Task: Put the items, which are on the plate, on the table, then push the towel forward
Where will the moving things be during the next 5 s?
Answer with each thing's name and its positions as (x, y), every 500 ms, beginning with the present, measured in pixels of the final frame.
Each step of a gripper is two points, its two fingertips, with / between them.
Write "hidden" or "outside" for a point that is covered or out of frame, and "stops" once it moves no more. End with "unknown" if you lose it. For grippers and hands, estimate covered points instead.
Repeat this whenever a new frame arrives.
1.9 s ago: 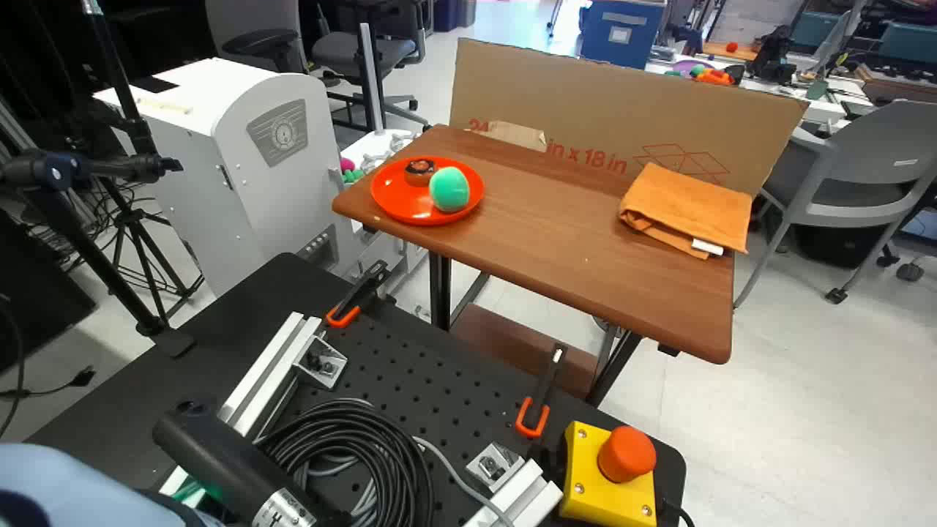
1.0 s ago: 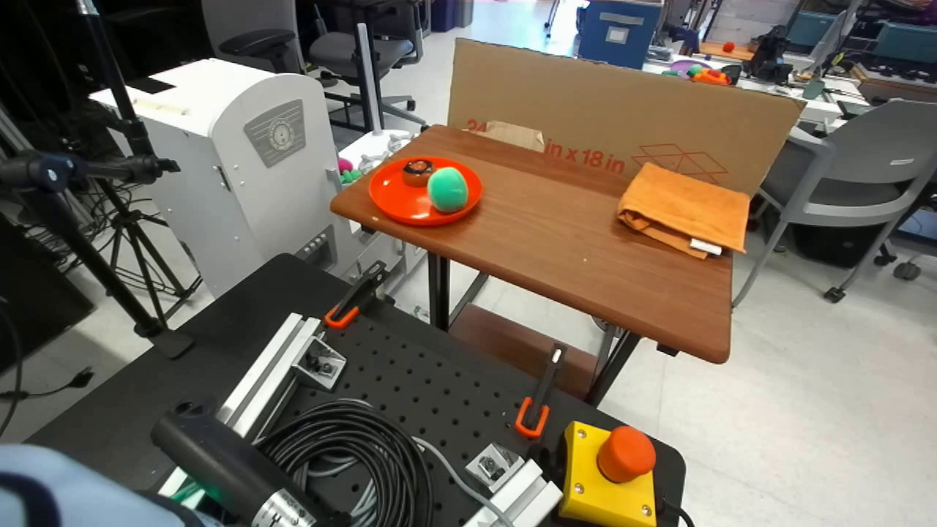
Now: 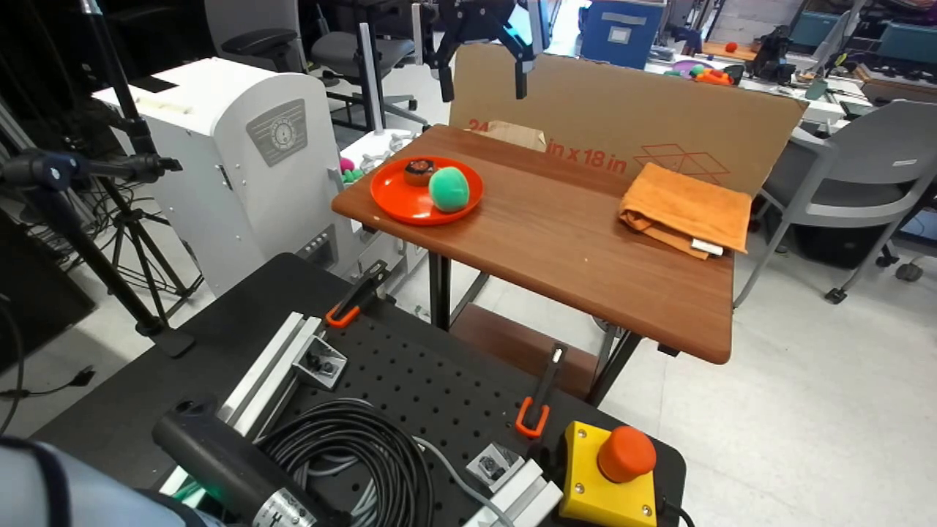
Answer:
green plush ball: (449, 189) (449, 189) (449, 189) (449, 189) (449, 189) (449, 189) (441, 174) (448, 121) (468, 109) (483, 122) (488, 131)
gripper: (519, 98)/(453, 102) (474, 124)/(418, 125) (463, 160)/(410, 157) (462, 174)/(409, 172) (475, 185)/(422, 183) (480, 191)/(431, 191) (458, 188)/(437, 188) (454, 118)/(440, 118) (485, 117)/(472, 116) (492, 127)/(480, 127) (502, 140)/(488, 140)

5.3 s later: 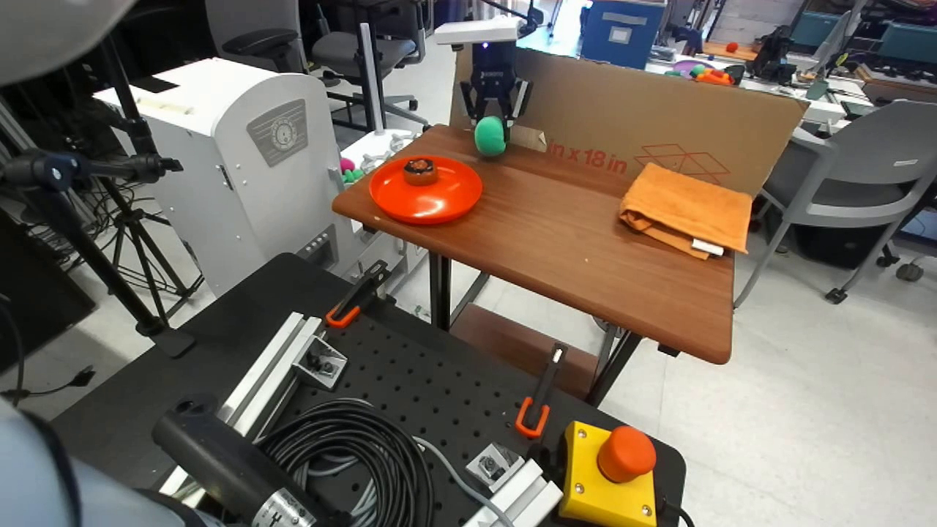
gripper: (505, 141)/(483, 140) (509, 110)/(466, 111) (447, 108)/(405, 109) (428, 116)/(384, 114) (435, 147)/(389, 138) (450, 199)/(400, 185) (460, 186)/(407, 177) (459, 161)/(408, 153) (451, 165)/(402, 158) (445, 171)/(398, 166) (440, 178)/(406, 175)

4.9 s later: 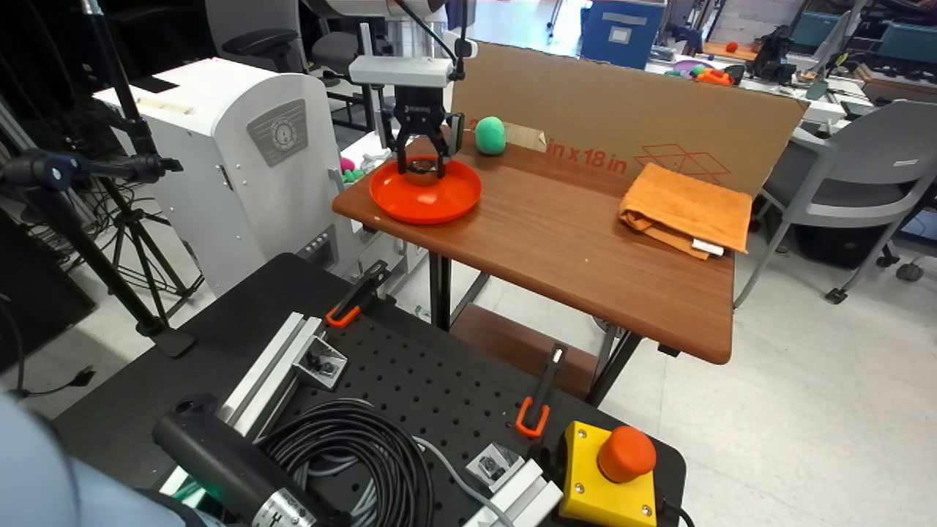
brown toy cupcake: (422, 173) (423, 171) (425, 139) (518, 148) (544, 157) (536, 167) (530, 174) stops
gripper: (441, 176)/(404, 173) (439, 177)/(406, 175) (443, 144)/(408, 142) (545, 153)/(509, 146) (564, 168)/(532, 160) (548, 173)/(512, 165) (557, 145)/(511, 137) (636, 142)/(578, 129) (667, 132)/(601, 126) (683, 140)/(618, 140) (722, 151)/(656, 152)

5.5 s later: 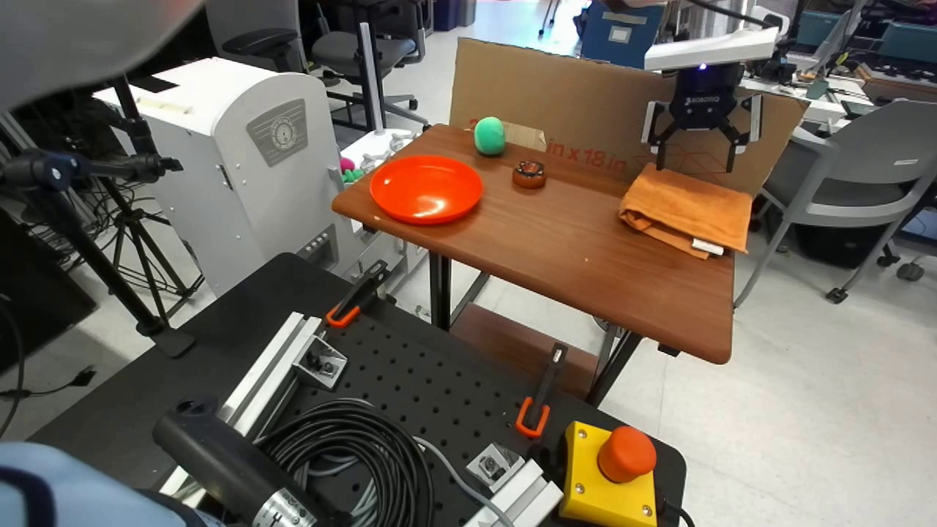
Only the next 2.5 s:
folded orange towel: (685, 211) (683, 212) (661, 217) (617, 219) (603, 235) (593, 243)
gripper: (726, 172)/(663, 171) (694, 218)/(638, 211) (658, 237)/(611, 215) (614, 242)/(569, 217) (608, 252)/(561, 226) (598, 243)/(548, 217)

